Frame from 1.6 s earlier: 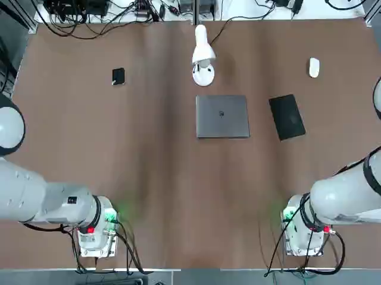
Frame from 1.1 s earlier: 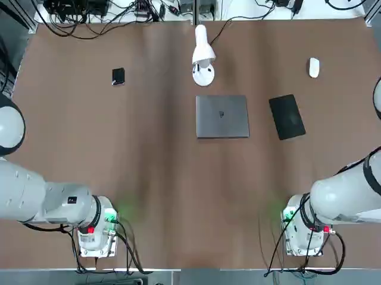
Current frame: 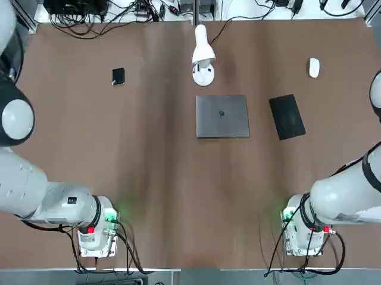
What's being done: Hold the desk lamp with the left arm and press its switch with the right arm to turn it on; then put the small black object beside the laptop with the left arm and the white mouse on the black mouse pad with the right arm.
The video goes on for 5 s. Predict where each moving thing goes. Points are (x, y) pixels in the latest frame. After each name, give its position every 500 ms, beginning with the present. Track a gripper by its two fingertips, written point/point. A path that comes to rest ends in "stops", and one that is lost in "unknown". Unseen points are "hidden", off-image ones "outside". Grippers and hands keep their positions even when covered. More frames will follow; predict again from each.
left gripper: outside outside (156, 36)/(169, 40) (173, 47)/(185, 49) (187, 59)/(194, 54) (193, 69)/(197, 59) (196, 80)/(199, 67) (199, 79)/(201, 66) (201, 73)/(203, 63) stops
right gripper: (321, 9)/(343, 8) (282, 24)/(295, 25) (251, 37)/(257, 40) (233, 48)/(236, 49) (227, 52)/(230, 53) (229, 52)/(232, 53) (230, 52)/(233, 53) (227, 54)/(230, 55) (224, 54)/(226, 55) (217, 60)/(219, 61) (213, 69)/(215, 70)

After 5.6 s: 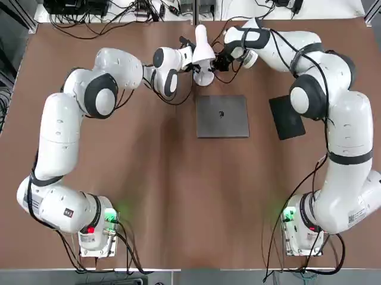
right gripper: (211, 69)/(213, 71) (209, 71)/(211, 72) (209, 72)/(211, 73) (208, 72)/(210, 74) (206, 72)/(209, 74) (207, 70)/(209, 71) (212, 56)/(214, 57) (213, 55)/(215, 56) (211, 64)/(214, 65) (208, 70)/(211, 71) (208, 71)/(210, 72)

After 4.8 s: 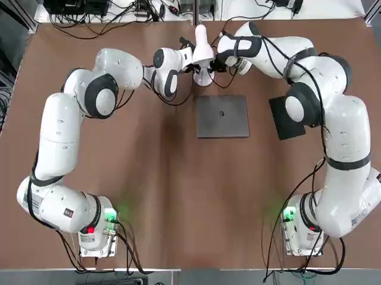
left gripper: (199, 71)/(202, 65) (199, 71)/(202, 65) (199, 71)/(202, 65) (199, 71)/(202, 65) (199, 71)/(201, 65) (198, 71)/(201, 65) (199, 71)/(201, 66) (199, 72)/(202, 65) (190, 72)/(197, 64) (164, 65)/(178, 68) (137, 64)/(152, 64)
right gripper: (208, 71)/(210, 72) (207, 71)/(210, 72) (207, 71)/(209, 72) (207, 71)/(209, 72) (205, 71)/(207, 72) (203, 71)/(205, 72) (208, 65)/(212, 67) (230, 49)/(239, 54) (275, 37)/(289, 41) (307, 47)/(322, 50) (309, 61)/(324, 63)

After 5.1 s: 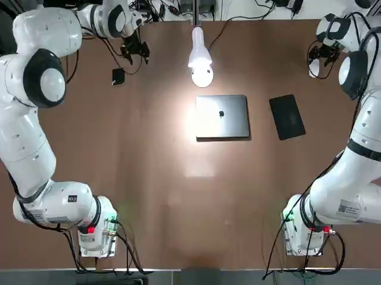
small black box: (118, 76) (118, 76) (118, 76) (118, 76) (118, 76) (118, 76) (121, 74) (139, 79) (159, 92) (174, 108) (179, 116)
white computer mouse: (314, 67) (314, 67) (314, 67) (314, 67) (313, 67) (313, 67) (313, 67) (309, 64) (300, 71) (291, 86) (290, 109)
left gripper: (131, 64)/(147, 64) (116, 64)/(132, 61) (110, 69)/(125, 65) (111, 75)/(126, 71) (110, 79)/(125, 75) (111, 81)/(125, 78) (115, 79)/(127, 75) (133, 82)/(146, 80) (153, 95)/(166, 93) (168, 110)/(180, 109) (172, 118)/(186, 117)
right gripper: (309, 64)/(324, 66) (308, 65)/(323, 67) (307, 66)/(321, 68) (308, 66)/(320, 68) (307, 65)/(319, 67) (307, 65)/(319, 67) (307, 65)/(319, 67) (303, 61)/(314, 64) (294, 68)/(306, 70) (284, 84)/(297, 85) (284, 108)/(297, 107)

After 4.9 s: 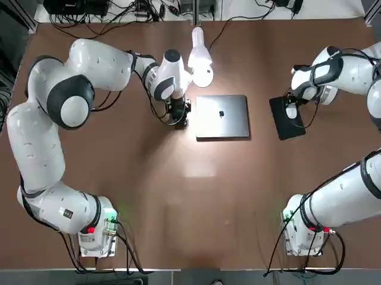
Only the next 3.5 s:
left gripper: (173, 118)/(186, 117) (171, 115)/(187, 114) (163, 103)/(180, 102) (140, 81)/(158, 81) (123, 58)/(141, 56) outside outside outside
right gripper: (285, 107)/(297, 106) (282, 106)/(298, 106) (289, 73)/(305, 73) (317, 15)/(336, 16) outside outside outside outside

